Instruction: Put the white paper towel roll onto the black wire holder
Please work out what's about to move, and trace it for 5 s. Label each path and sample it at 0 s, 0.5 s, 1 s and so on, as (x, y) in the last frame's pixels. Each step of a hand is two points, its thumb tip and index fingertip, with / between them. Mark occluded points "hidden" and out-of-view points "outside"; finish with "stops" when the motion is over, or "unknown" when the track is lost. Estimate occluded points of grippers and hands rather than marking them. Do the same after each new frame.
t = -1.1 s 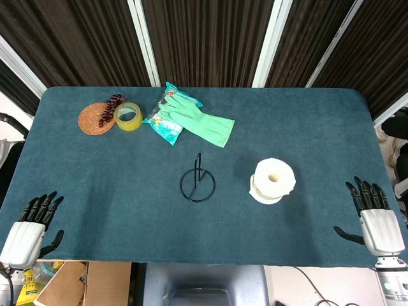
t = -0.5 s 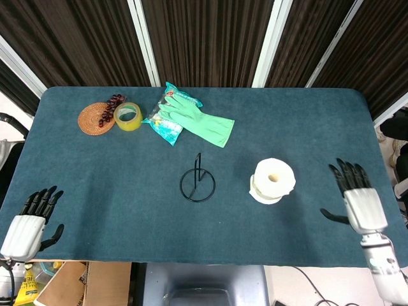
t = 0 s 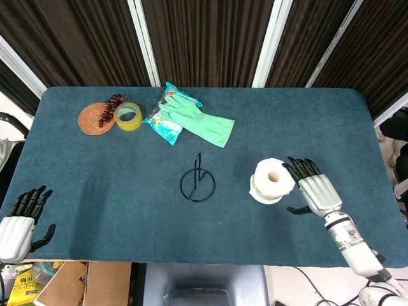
white paper towel roll: (272, 181) (272, 181) (272, 181) (271, 183) (265, 179) (246, 165) (220, 156) (204, 157) (204, 165) (200, 178) (199, 178)
right robot hand: (288, 208)/(283, 164) (277, 200)/(272, 157) (272, 199)/(267, 158) (272, 198)/(268, 161) (268, 196)/(264, 156) (253, 190)/(247, 138) (225, 180)/(220, 126) (209, 178)/(204, 128) (211, 180)/(207, 132) (234, 183)/(230, 129) (297, 209)/(303, 161)

